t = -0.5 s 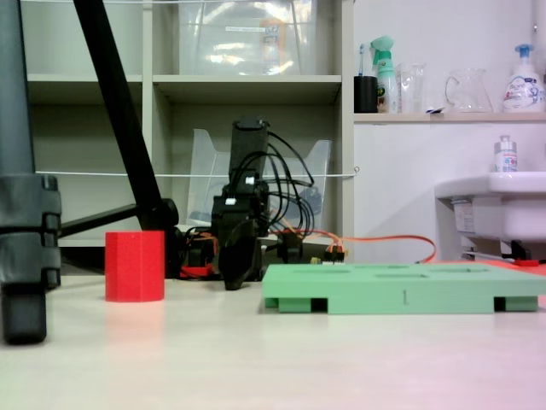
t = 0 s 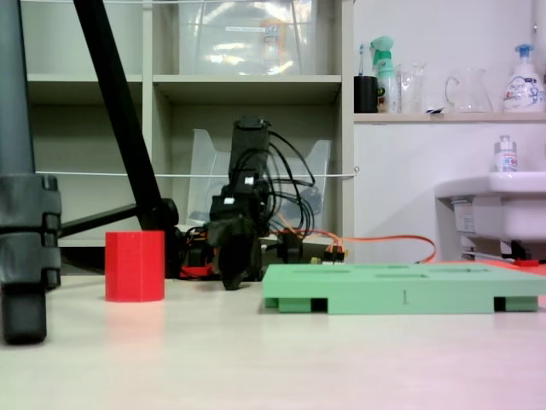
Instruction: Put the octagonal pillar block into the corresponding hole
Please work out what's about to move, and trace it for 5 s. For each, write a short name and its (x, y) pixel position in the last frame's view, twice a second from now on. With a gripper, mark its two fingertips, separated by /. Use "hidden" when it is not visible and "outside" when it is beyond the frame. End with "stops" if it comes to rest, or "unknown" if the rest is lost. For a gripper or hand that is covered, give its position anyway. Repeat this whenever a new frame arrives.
red octagonal pillar block: (135, 266) (135, 266) (135, 266) (135, 266) (136, 266) (138, 265) (186, 248) (265, 219) (338, 201) (371, 221) (380, 240)
gripper: (219, 264)/(230, 289) (162, 152)/(187, 161) (139, 187)/(163, 190) (109, 207)/(165, 210) (104, 230)/(161, 231) (96, 253)/(155, 254) (111, 254)/(162, 253) (170, 190)/(221, 191) (317, 194)/(363, 189) (342, 219)/(389, 211) (351, 232)/(399, 225)

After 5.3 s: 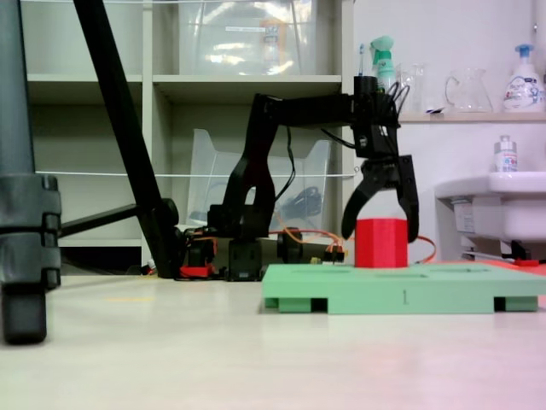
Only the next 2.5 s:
gripper: (352, 244)/(400, 239) (355, 251)/(409, 243) (320, 139)/(352, 152) (229, 162)/(237, 199) (228, 262)/(234, 287) (229, 273)/(235, 295)

